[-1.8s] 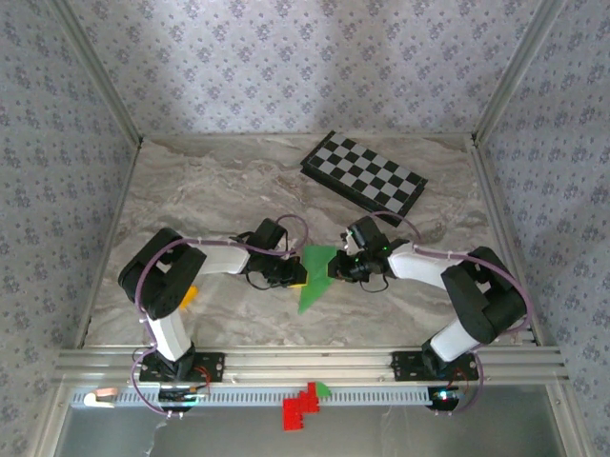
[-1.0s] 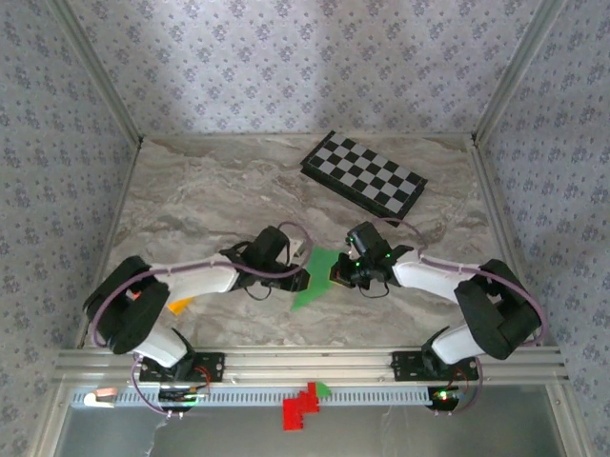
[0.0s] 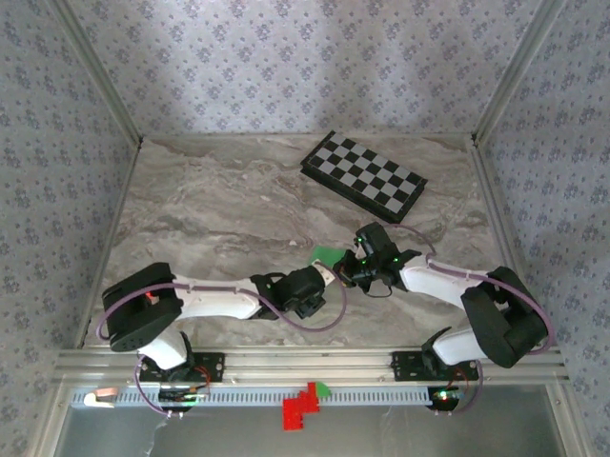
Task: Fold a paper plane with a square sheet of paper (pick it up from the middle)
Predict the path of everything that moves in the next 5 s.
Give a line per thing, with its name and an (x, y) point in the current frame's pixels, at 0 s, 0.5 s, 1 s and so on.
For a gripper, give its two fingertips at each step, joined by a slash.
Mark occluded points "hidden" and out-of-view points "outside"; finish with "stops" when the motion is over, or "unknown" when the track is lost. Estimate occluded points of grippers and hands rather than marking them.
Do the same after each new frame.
robot's left gripper: (305, 282)/(318, 297) (305, 283)/(315, 294) (309, 286)/(313, 291) (314, 292)/(314, 292) (318, 295)/(318, 295) (323, 298)/(323, 298) stops
robot's right gripper: (332, 276)/(332, 276) (332, 278)/(333, 278) (333, 276)/(333, 277) (334, 274)/(336, 277) (349, 260)/(355, 266) (350, 265)/(358, 270) (345, 270)/(353, 274) (341, 271)/(350, 274) (339, 275)/(347, 276) (327, 285)/(332, 284) (325, 282)/(329, 281)

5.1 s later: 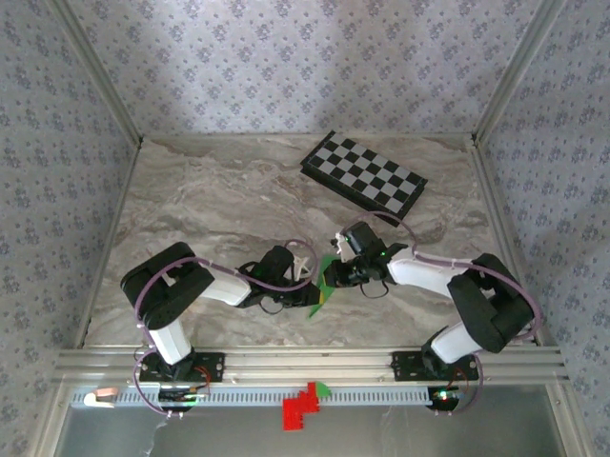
robot's left gripper: (322, 300)/(322, 300) (322, 300)/(322, 300) (322, 300)/(322, 300) (322, 300)/(322, 300) (321, 300)/(323, 299) (306, 301)/(314, 300) (323, 295)/(324, 295) (319, 303)/(320, 303) (318, 309)/(318, 309) (313, 314)/(314, 314) (312, 318)/(313, 318)

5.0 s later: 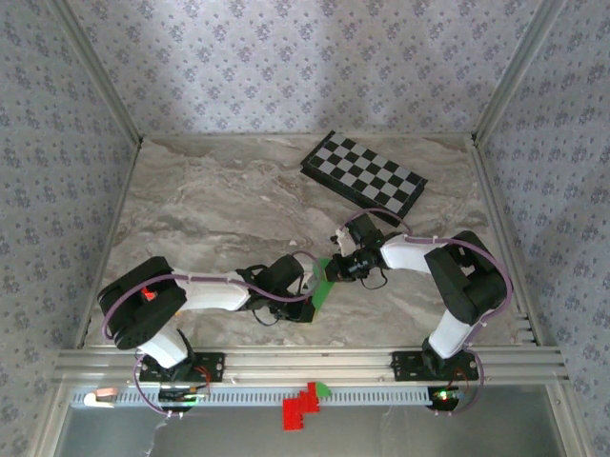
robot's left gripper: (312, 318)/(313, 318) (312, 313)/(313, 313) (312, 317)/(313, 317) (313, 318)/(314, 318) (311, 319)/(311, 319) (310, 320)/(311, 320) (312, 300)/(313, 300) (318, 301)/(318, 301) stops

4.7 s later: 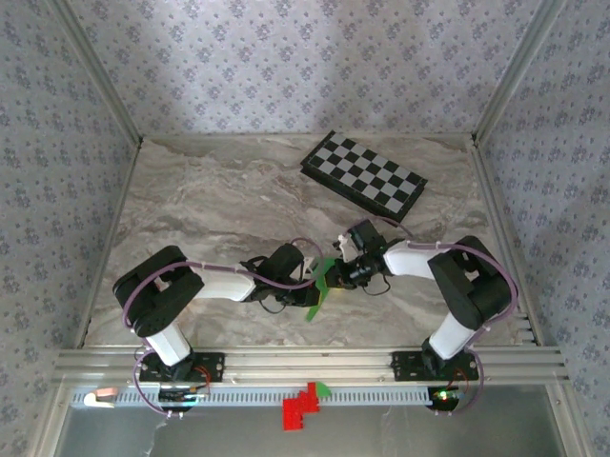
robot's left gripper: (318, 301)/(318, 301) (317, 302)/(318, 302) (317, 302)/(317, 302) (317, 302)/(317, 302) (316, 302)/(316, 302) (309, 303)/(310, 303) (323, 295)/(324, 295) (319, 304)/(319, 304) (312, 312)/(312, 312) (300, 300)/(302, 300) (264, 277)/(275, 275)
robot's right gripper: (326, 285)/(329, 285) (332, 278)/(334, 279) (342, 267)/(344, 268) (350, 255)/(352, 255) (327, 275)/(329, 276) (327, 277)/(328, 277) (327, 277)/(328, 277) (328, 277)/(329, 277) (328, 277)/(329, 277) (326, 276)/(328, 277) (318, 272)/(336, 270)

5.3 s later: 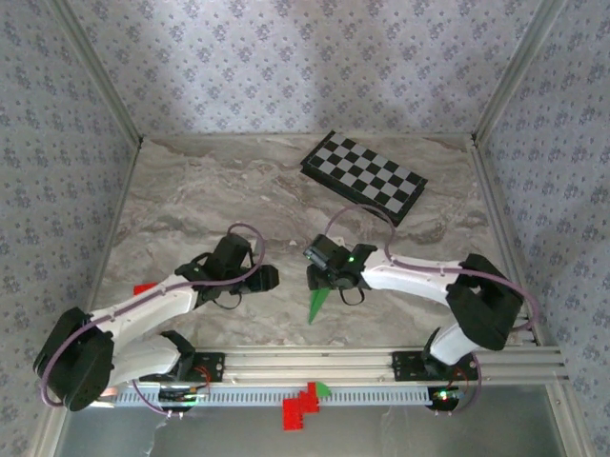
green folded paper: (322, 284) (328, 288) (321, 283) (303, 276) (300, 276) (301, 277) (302, 278) (289, 270) (281, 265) (280, 262) (277, 261)
robot's left gripper: (261, 280)/(276, 278) (264, 281)/(279, 279) (276, 280)/(292, 279) (269, 270)/(285, 264) (279, 278)/(295, 273) (291, 273)/(300, 271) (302, 270)/(303, 270) (278, 253)/(278, 253) (276, 258)/(281, 259) (277, 258)/(287, 259) (270, 255)/(287, 258)
robot's right gripper: (317, 278)/(341, 276) (331, 282)/(343, 283) (338, 282)/(339, 282) (310, 274)/(310, 274) (312, 276)/(312, 276) (313, 277)/(313, 278) (313, 275)/(315, 276) (322, 256)/(328, 259) (334, 266)/(339, 269) stops

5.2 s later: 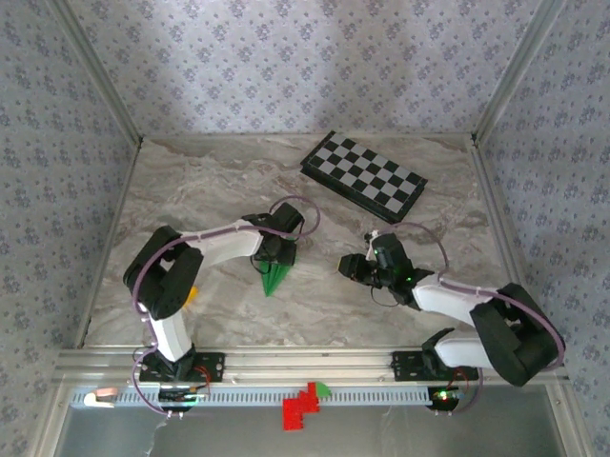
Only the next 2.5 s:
robot's left gripper: (268, 254)/(286, 257) (263, 238)/(286, 240) (162, 217)/(198, 205) (164, 228)/(196, 220) (167, 224)/(200, 218) (172, 225)/(204, 220)
robot's right gripper: (340, 264)/(346, 267) (348, 245)/(365, 245) (426, 223)/(462, 233) (422, 222)/(455, 230) (414, 217)/(447, 222) (414, 217)/(447, 222)

